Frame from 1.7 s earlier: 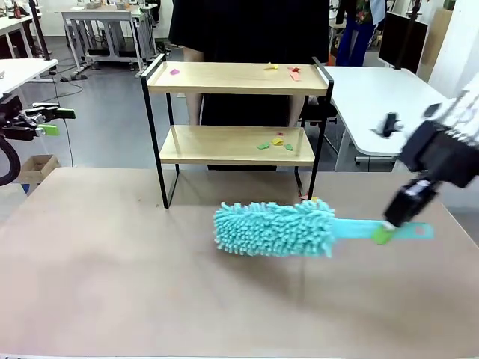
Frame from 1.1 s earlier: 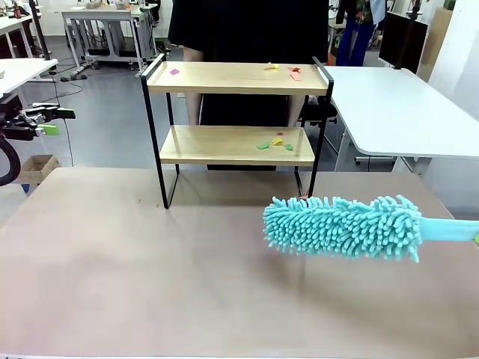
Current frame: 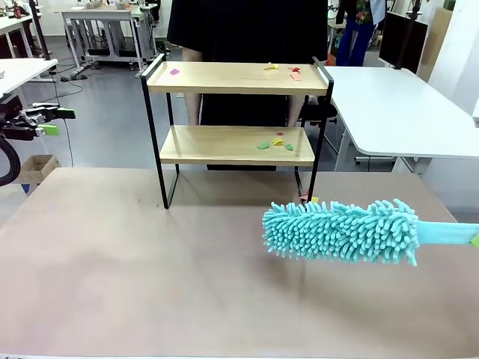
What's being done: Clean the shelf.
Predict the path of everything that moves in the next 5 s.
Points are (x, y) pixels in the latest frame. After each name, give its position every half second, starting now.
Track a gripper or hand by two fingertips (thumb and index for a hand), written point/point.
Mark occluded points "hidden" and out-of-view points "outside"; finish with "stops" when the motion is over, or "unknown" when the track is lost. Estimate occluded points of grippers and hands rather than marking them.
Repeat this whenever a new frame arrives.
turquoise microfiber duster: (382, 232) (382, 232) (382, 232) (382, 232) (380, 230) (376, 227) (331, 197) (286, 166) (257, 148) (249, 145) (219, 133)
human hand on the left: outside (230, 103)/(225, 114) (226, 113)/(222, 123) (224, 120)/(219, 128) (223, 120)/(219, 129) (222, 120)/(219, 129) outside outside outside outside outside
robot's right gripper: (477, 247)/(476, 248) (477, 247)/(476, 248) (477, 247)/(476, 248) (477, 247)/(476, 248) (477, 247)/(476, 248) (472, 244)/(471, 245) (399, 201)/(396, 200) (313, 176)/(308, 175) (291, 174)/(285, 173) (276, 172)/(271, 171) (240, 154)/(234, 153)

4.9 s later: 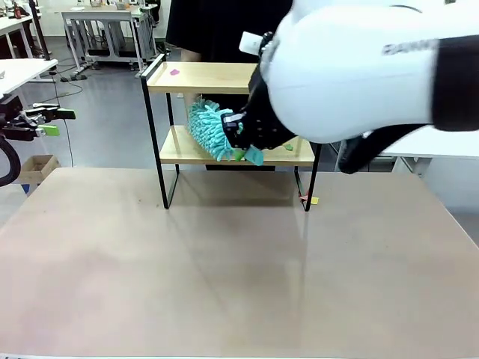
turquoise microfiber duster: (222, 134) (208, 130) (194, 126) (186, 129) (183, 137) (185, 140) (198, 142) (230, 146) (272, 150) (291, 150) (304, 150)
green paper scrap: hidden hidden (263, 146) hidden hidden hidden hidden hidden hidden hidden (326, 194)
green paper scrap: (289, 147) (289, 147) (289, 147) (289, 147) (289, 147) (289, 147) (289, 147) hidden hidden hidden (330, 200)
yellow paper scrap: hidden hidden (277, 141) (277, 141) (277, 141) (277, 141) (277, 141) hidden hidden hidden (287, 181)
tiny pink paper scrap: hidden hidden (280, 134) hidden hidden hidden hidden hidden hidden hidden (317, 185)
robot's right gripper: (244, 157)/(238, 156) (222, 141)/(216, 140) (197, 142)/(192, 141) (176, 143)/(171, 143) (175, 162)/(169, 162) (175, 163)/(169, 163) (191, 169)/(185, 168) (227, 174)/(221, 174) (270, 179)/(264, 179) (314, 192)/(308, 191) (309, 185)/(302, 184)

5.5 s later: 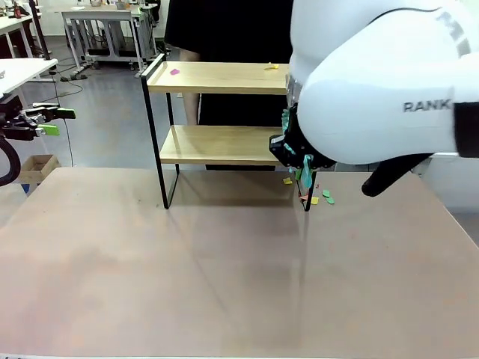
turquoise microfiber duster: (300, 145) (284, 147) (319, 200) (353, 254) (383, 287) (397, 289) (397, 289) (397, 289) (397, 289) (397, 289) (392, 281)
human hand on the left: outside outside outside outside outside outside outside (265, 46)/(272, 50) (268, 53)/(274, 56) (269, 60)/(275, 64) (269, 60)/(275, 64)
robot's right gripper: (305, 178)/(299, 177) (309, 179)/(303, 179) (312, 209)/(307, 210) (387, 273)/(385, 276) outside stops

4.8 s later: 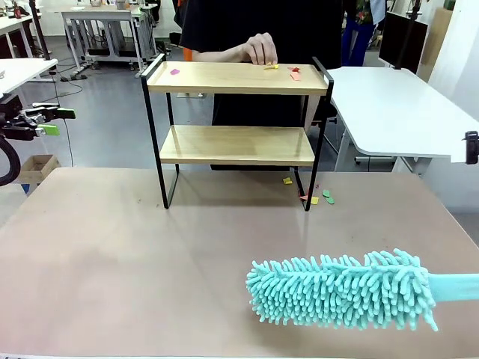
turquoise microfiber duster: (397, 289) (386, 269) (339, 191) (269, 74) (238, 26) (234, 20) (182, 0) (158, 9) (163, 24) (156, 30) (159, 47)
robot's right gripper: outside outside (455, 214)/(456, 216) (330, 90)/(324, 85) (273, 33)/(265, 25) (275, 34)/(267, 27) outside (159, 10)/(150, 4) (159, 39)/(151, 35) (146, 45)/(138, 42) (147, 69)/(140, 66)

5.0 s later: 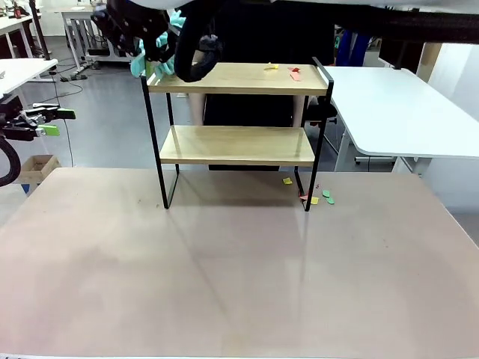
turquoise microfiber duster: (159, 47) (162, 55) (164, 56) (178, 58) (222, 57) (256, 57) (290, 57) (317, 53) (314, 35) (303, 16) (259, 37)
folded yellow paper scrap: (272, 67) (272, 67) (272, 67) (272, 67) (274, 75) (284, 118) (295, 160) (303, 194) stops
red paper scrap: (294, 70) (294, 70) (294, 70) (294, 70) (294, 70) hidden hidden hidden (320, 78) stops
salmon paper scrap: (295, 76) (295, 76) (295, 76) (295, 76) (297, 85) (307, 127) (317, 168) (326, 202) stops
robot's right gripper: (147, 69)/(140, 66) (151, 81)/(144, 79) (151, 83)/(144, 81) (165, 89)/(159, 87) (218, 86)/(212, 84) (290, 94)/(284, 93) (326, 87)/(319, 86) (322, 72)/(315, 70) (314, 58)/(307, 56) (323, 30)/(315, 28) (299, 50)/(293, 49)

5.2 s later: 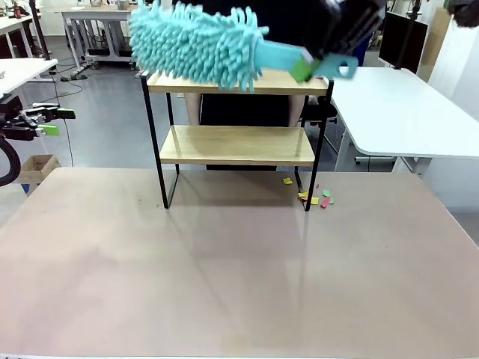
turquoise microfiber duster: (238, 49) (274, 147) (340, 208) (369, 235) (373, 239) (373, 239) (364, 227) (347, 196) (331, 167) (331, 171) (330, 173)
robot's left gripper: (59, 132)/(75, 116) (59, 132)/(75, 116) (59, 132)/(75, 116) (59, 132)/(75, 116) (59, 132)/(75, 116) (59, 132)/(75, 116) (59, 132)/(75, 116) (72, 138)/(87, 120) (94, 167)/(106, 145) (109, 176)/(117, 153) (116, 178)/(122, 155)
robot's right gripper: (301, 78)/(296, 78) (345, 148)/(343, 151) (430, 200)/(430, 203) (464, 224)/(466, 228) (464, 226)/(465, 230) (464, 226)/(465, 230) (462, 225)/(463, 229) (418, 193)/(418, 196) (402, 173)/(403, 176) (399, 177)/(402, 180) (399, 179)/(402, 182)

